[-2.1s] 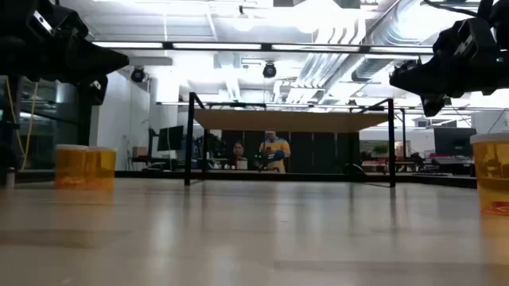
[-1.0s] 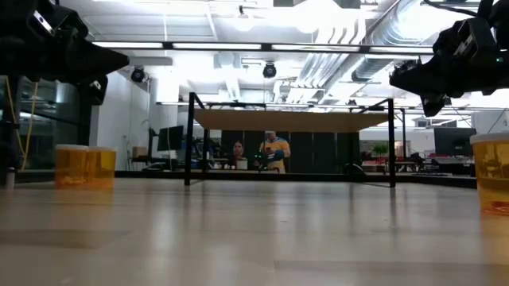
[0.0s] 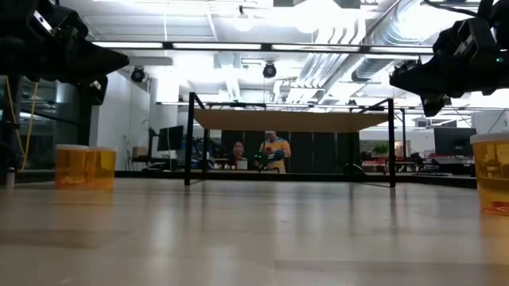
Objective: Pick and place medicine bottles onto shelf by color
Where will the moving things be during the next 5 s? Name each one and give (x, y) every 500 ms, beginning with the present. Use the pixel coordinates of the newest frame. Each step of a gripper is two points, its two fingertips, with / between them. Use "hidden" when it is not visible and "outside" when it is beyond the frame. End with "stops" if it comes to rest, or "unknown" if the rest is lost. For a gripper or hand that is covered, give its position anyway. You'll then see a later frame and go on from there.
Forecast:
robot's left gripper: (127, 61)/(127, 61) (127, 61)/(127, 61) (127, 61)/(127, 61) (128, 61)/(127, 61) (132, 34)/(132, 34) (154, 50)/(157, 36) (132, 90)/(144, 77) (112, 135)/(111, 134) (105, 155)/(99, 158) (103, 157)/(100, 160) (105, 152)/(103, 155)

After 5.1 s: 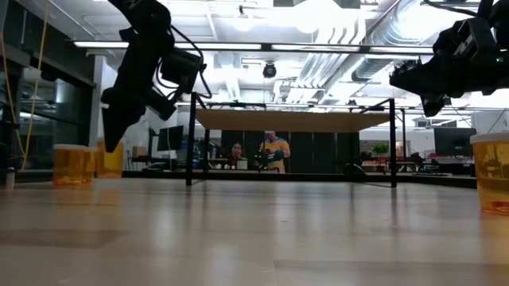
amber pill bottle with white cap: (110, 158) (143, 129) (176, 98) (208, 68) (218, 93) (217, 98) (217, 98) stops
robot's left gripper: (113, 149)/(111, 151) (116, 124)/(115, 124) (161, 67)/(164, 66) (206, 66)/(211, 65) (213, 92)/(218, 94) (213, 93)/(218, 94) (212, 94)/(217, 95) (212, 94)/(217, 95) (211, 94)/(217, 95) (213, 89)/(220, 89) (228, 59)/(236, 56)

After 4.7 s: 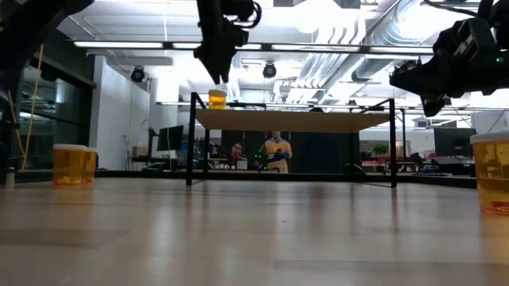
robot's left gripper: (218, 81)/(225, 80) (235, 45)/(238, 44) (212, 46)/(212, 46) (220, 81)/(220, 81) (216, 86)/(216, 86) (214, 91)/(214, 91) (219, 81)/(219, 81) (226, 87)/(226, 87) (224, 92)/(224, 92) (223, 94)/(223, 94) (224, 79)/(224, 79)

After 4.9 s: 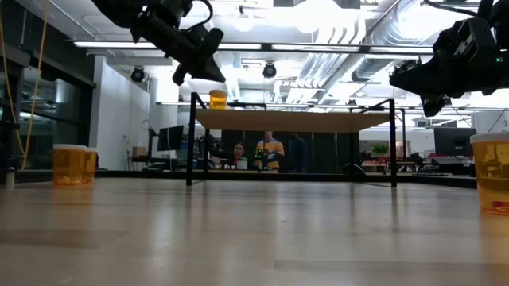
robot's left gripper: (225, 79)/(225, 79) (222, 87)/(222, 87) (219, 91)/(219, 91) (223, 90)/(223, 90) (217, 46)/(217, 46) outside outside outside stops
robot's right gripper: (390, 83)/(390, 83) (390, 83)/(390, 83) (390, 83)/(390, 83) (390, 83)/(390, 83) (390, 83)/(390, 83) (390, 83)/(390, 83) (401, 12)/(401, 12) outside (390, 12)/(390, 15) (482, 30)/(474, 65) outside

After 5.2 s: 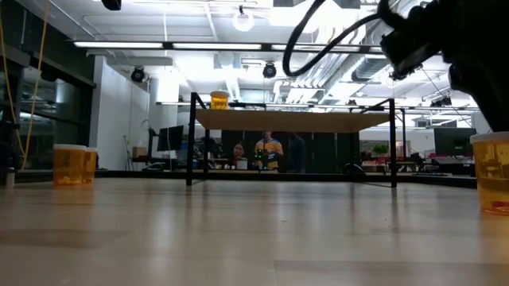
amber pill bottle with white cap: (499, 172) (495, 172) (394, 82) (284, 39) (244, 46) (229, 49) (224, 46) (218, 94) (219, 98) stops
robot's left gripper: outside outside outside outside (198, 19)/(198, 19) (218, 44)/(218, 44) (200, 52)/(200, 52) (164, 13)/(164, 13) (167, 16)/(167, 16) stops
robot's right gripper: outside outside (428, 80)/(421, 87) (275, 21)/(284, 31) (244, 48)/(254, 57) (231, 40)/(241, 50) (220, 36)/(231, 46) (212, 86)/(224, 89) (214, 93)/(227, 95) (212, 93)/(228, 96) (219, 86)/(234, 88)

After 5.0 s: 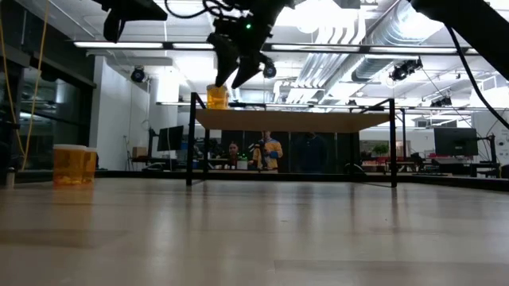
amber pill bottle with white cap: hidden hidden hidden hidden hidden hidden hidden hidden (353, 54) (244, 37) (224, 53)
robot's left gripper: (167, 17)/(167, 17) (165, 5)/(165, 5) outside outside outside outside outside (152, 1)/(152, 1) (154, 2)/(154, 2) (187, 23)/(187, 23) (208, 39)/(208, 39)
robot's right gripper: (219, 86)/(234, 88) (249, 54)/(258, 60) (304, 19)/(314, 41) (479, 50)/outside (507, 124)/outside outside outside outside (339, 35)/(355, 49) (235, 24)/(246, 36) (222, 43)/(233, 52)

